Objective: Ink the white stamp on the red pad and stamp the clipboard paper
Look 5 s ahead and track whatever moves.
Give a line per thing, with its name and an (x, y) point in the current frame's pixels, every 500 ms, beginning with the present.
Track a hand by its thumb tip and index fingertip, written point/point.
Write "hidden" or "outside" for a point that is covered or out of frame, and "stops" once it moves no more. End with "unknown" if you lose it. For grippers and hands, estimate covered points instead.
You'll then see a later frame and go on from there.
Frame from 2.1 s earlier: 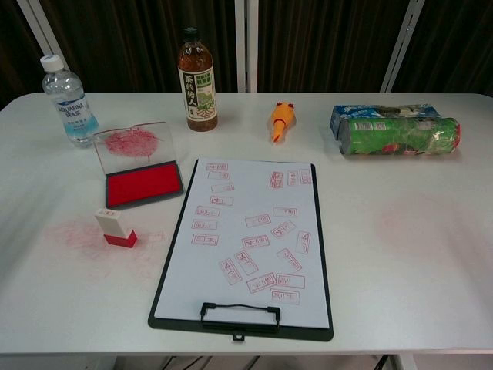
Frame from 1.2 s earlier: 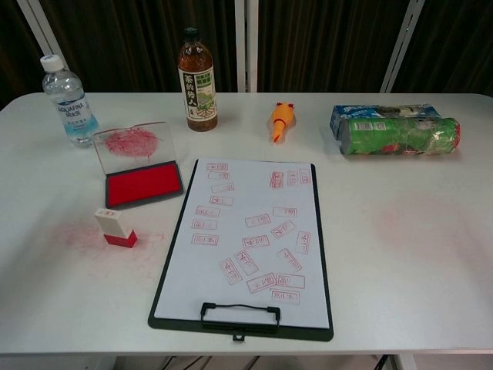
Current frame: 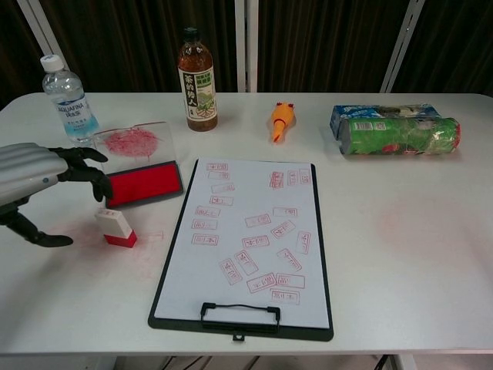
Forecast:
white stamp with red base: (116, 228) (116, 228) (116, 228) (116, 228) (116, 228) (114, 228) (114, 218) (119, 187) (130, 169) (138, 166) (140, 168)
silver and black robot hand: (72, 241)/(100, 200) (95, 235)/(110, 206) (101, 232)/(109, 209) (107, 230)/(110, 211) (113, 232)/(114, 214) (114, 230)/(113, 213) (115, 220)/(112, 205) (121, 188)/(116, 173) (132, 171)/(127, 156) (141, 167)/(135, 152) (145, 170)/(139, 155)

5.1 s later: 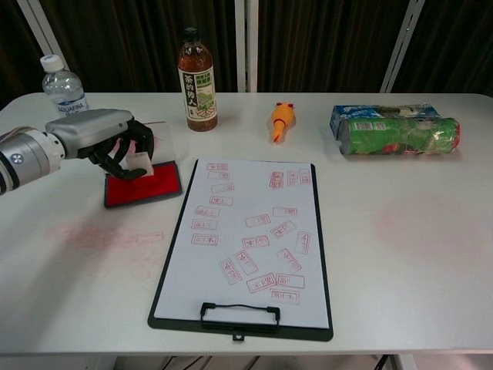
white stamp with red base: (141, 168) (149, 164) (189, 161) (237, 173) (252, 180) (251, 184) (252, 181) (211, 170) (122, 185) (79, 214) (77, 223)
silver and black robot hand: (146, 171)/(139, 156) (154, 168)/(148, 150) (193, 164)/(188, 146) (243, 175)/(238, 157) (258, 183)/(252, 164) (257, 187)/(251, 167) (257, 185)/(251, 165) (216, 174)/(210, 155) (127, 191)/(121, 170) (84, 219)/(79, 199) (81, 228)/(76, 208)

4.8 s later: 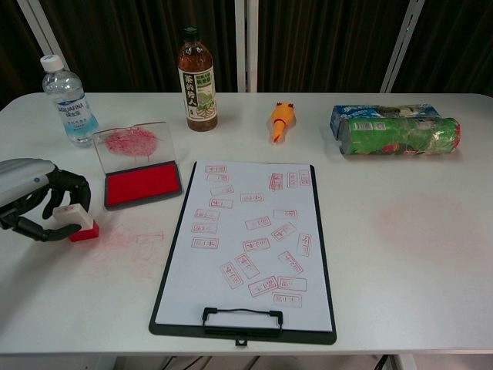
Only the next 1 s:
silver and black robot hand: (80, 227)/(75, 208) (82, 229)/(78, 208) (75, 239)/(79, 206)

